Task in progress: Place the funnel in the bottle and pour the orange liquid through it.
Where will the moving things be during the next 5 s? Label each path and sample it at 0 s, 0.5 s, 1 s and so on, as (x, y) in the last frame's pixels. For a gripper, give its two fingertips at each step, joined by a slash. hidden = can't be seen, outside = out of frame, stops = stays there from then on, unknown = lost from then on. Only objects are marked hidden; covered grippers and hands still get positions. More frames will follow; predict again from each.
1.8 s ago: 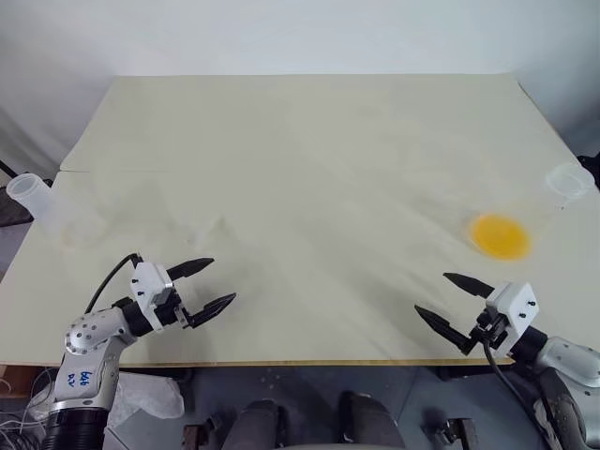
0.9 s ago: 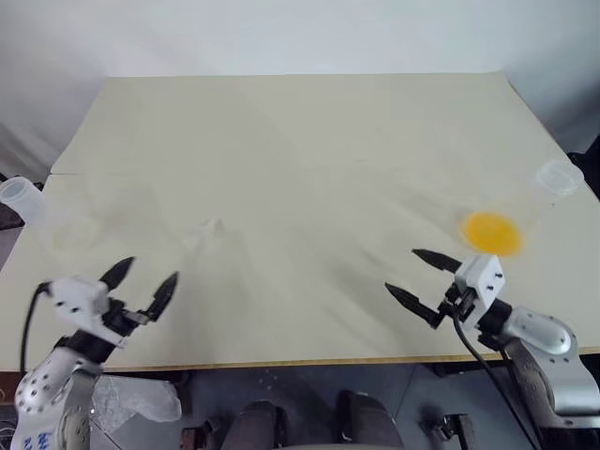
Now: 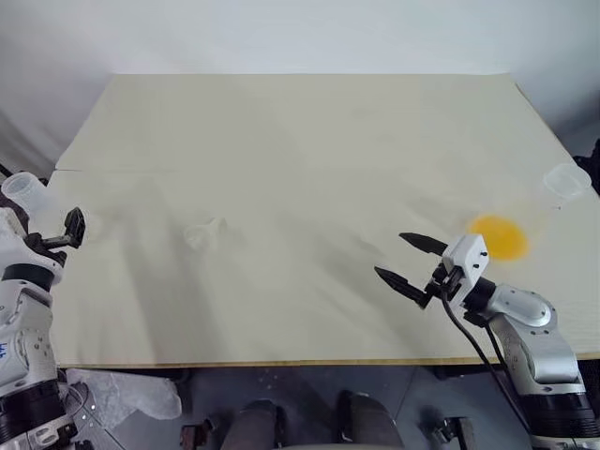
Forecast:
translucent conical flask: (52, 210) (54, 209) (56, 208) (58, 206) (142, 168) (281, 160) (374, 222) (384, 242) (388, 250) stops
left gripper: (19, 211)/(77, 207) (13, 200)/(68, 195) (7, 188)/(60, 184) (16, 186)/(62, 181) (118, 145)/(151, 150) (277, 133)/(297, 156) (384, 192)/(395, 228) (403, 210)/(412, 255) (397, 214)/(404, 258) (340, 184)/(352, 222) (287, 162)/(307, 194)
right gripper: (374, 267)/(398, 234) (375, 265)/(400, 232) (375, 262)/(402, 231) (377, 259)/(404, 228) (383, 259)/(412, 228) (404, 270)/(434, 238) (432, 286)/(467, 253) (437, 290)/(478, 260) (442, 289)/(486, 259) (443, 288)/(485, 256) (439, 284)/(477, 249)

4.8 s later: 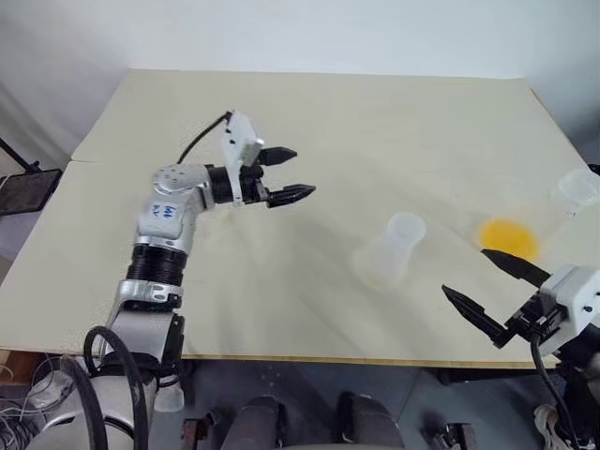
clear plastic funnel: (210, 230) (210, 230) (210, 230) (210, 230) (210, 230) (207, 229) (204, 229) (202, 229) (203, 228) (206, 226) (218, 218)
left gripper: (298, 154)/(316, 188) (269, 173)/(293, 203) (240, 193)/(269, 219) (231, 217)/(261, 241) (233, 226)/(263, 251) (210, 226)/(244, 246) (189, 220)/(225, 237) (173, 220)/(210, 233) (184, 220)/(218, 235) (200, 217)/(228, 231) (227, 219)/(235, 222)
right gripper: (442, 285)/(481, 250) (435, 283)/(470, 248) (427, 280)/(459, 245) (424, 283)/(453, 247) (423, 277)/(450, 241) (423, 276)/(450, 239) (424, 274)/(450, 238) (423, 276)/(447, 240) (422, 276)/(447, 241) (423, 280)/(449, 244) (430, 280)/(460, 244)

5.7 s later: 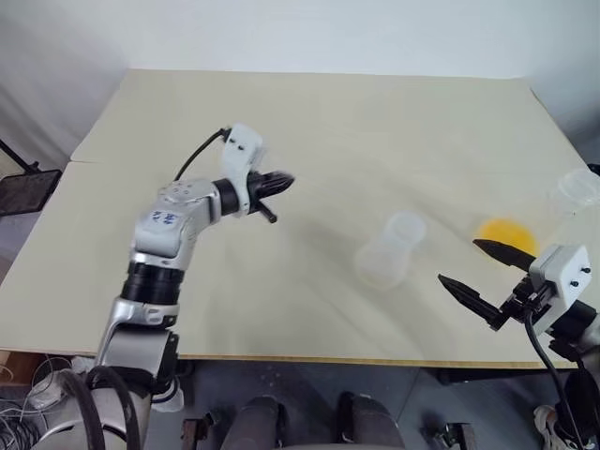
clear plastic funnel: (280, 174) (343, 170) (379, 186) (392, 196) (397, 200) (400, 203) (405, 204) (411, 208) (413, 214) stops
left gripper: (291, 174)/(294, 179) (347, 174)/(349, 180) (377, 194)/(376, 200) (390, 204)/(388, 210) (395, 208)/(392, 213) (403, 204)/(391, 222) (416, 196)/(388, 233) (432, 186)/(393, 237) (413, 152)/(394, 206) (364, 154)/(365, 201) (348, 177)/(350, 222)
right gripper: (438, 275)/(472, 241) (452, 276)/(495, 244) (459, 279)/(507, 248) (457, 275)/(506, 245) (454, 275)/(504, 244) (454, 274)/(505, 243) (456, 274)/(507, 242) (457, 274)/(509, 243) (467, 274)/(520, 244) (494, 270)/(547, 246) (533, 259)/(571, 247)

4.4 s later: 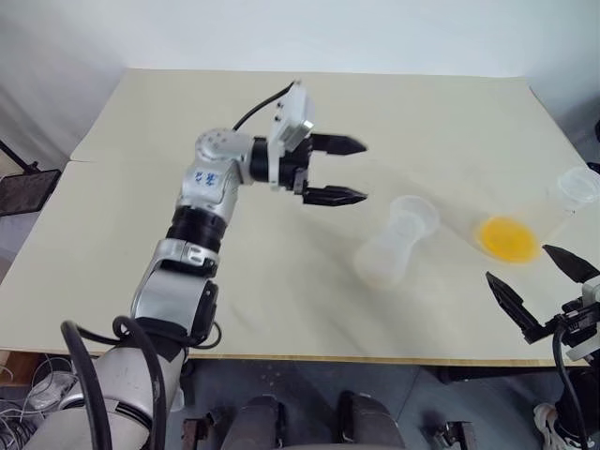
tall clear carafe: (541, 216) (538, 214) (535, 212) (532, 211) (532, 211) (534, 210) (541, 202) (519, 185) (499, 185) (496, 175) (501, 163)
left gripper: (367, 149)/(367, 197) (351, 172)/(353, 218) (335, 195)/(338, 238) (328, 207)/(333, 251) (327, 210)/(334, 254) (325, 212)/(334, 255) (326, 210)/(334, 252) (341, 206)/(344, 248) (346, 210)/(345, 252) (349, 209)/(347, 252) (350, 207)/(349, 250)
right gripper: (486, 272)/(542, 246) (525, 261)/(566, 247) (565, 251)/(590, 249) (569, 237)/(597, 238) (549, 214)/(590, 214) (534, 192)/(583, 190) (533, 177)/(574, 169) (496, 163)/(539, 149) (462, 184)/(482, 154) (446, 193)/(454, 155) (442, 196)/(445, 155)

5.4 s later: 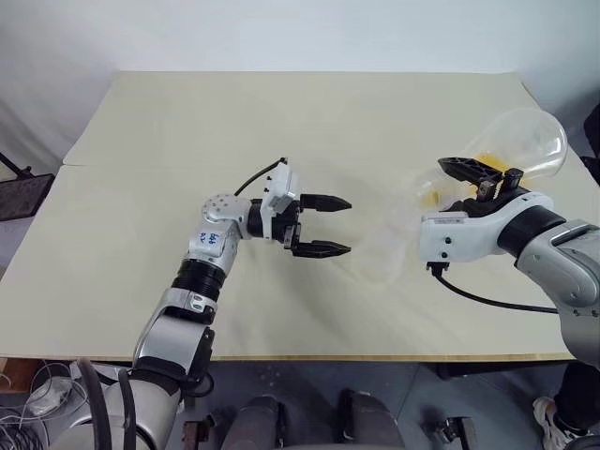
tall clear carafe: (497, 160) (496, 156) (493, 153) (495, 148) (488, 148) (488, 144) (490, 140) (488, 138) (487, 139) (503, 147) (551, 156)
right gripper: (440, 202)/(438, 160) (439, 203)/(435, 161) (437, 204)/(431, 162) (439, 201)/(432, 159) (433, 204)/(424, 164) (434, 201)/(423, 161) (436, 199)/(424, 159) (435, 199)/(422, 159) (433, 197)/(422, 157) (454, 181)/(460, 147) (522, 131)/(565, 123)

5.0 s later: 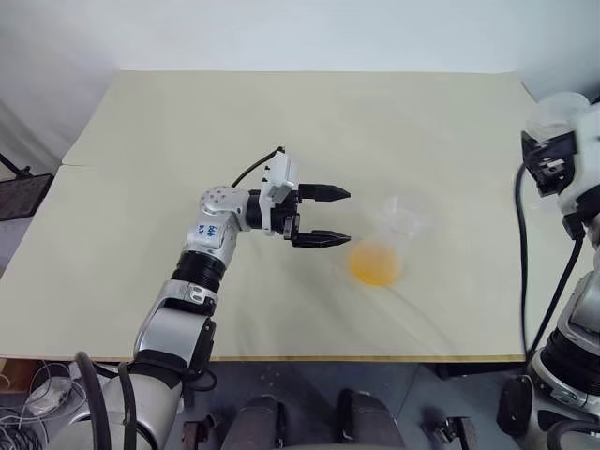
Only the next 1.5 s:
tall clear carafe: (551, 156) (552, 184) (544, 205) (540, 217)
right gripper: (522, 131)/(565, 123) (540, 153)/(584, 150) (544, 169)/(588, 168) (552, 170)/(598, 177)

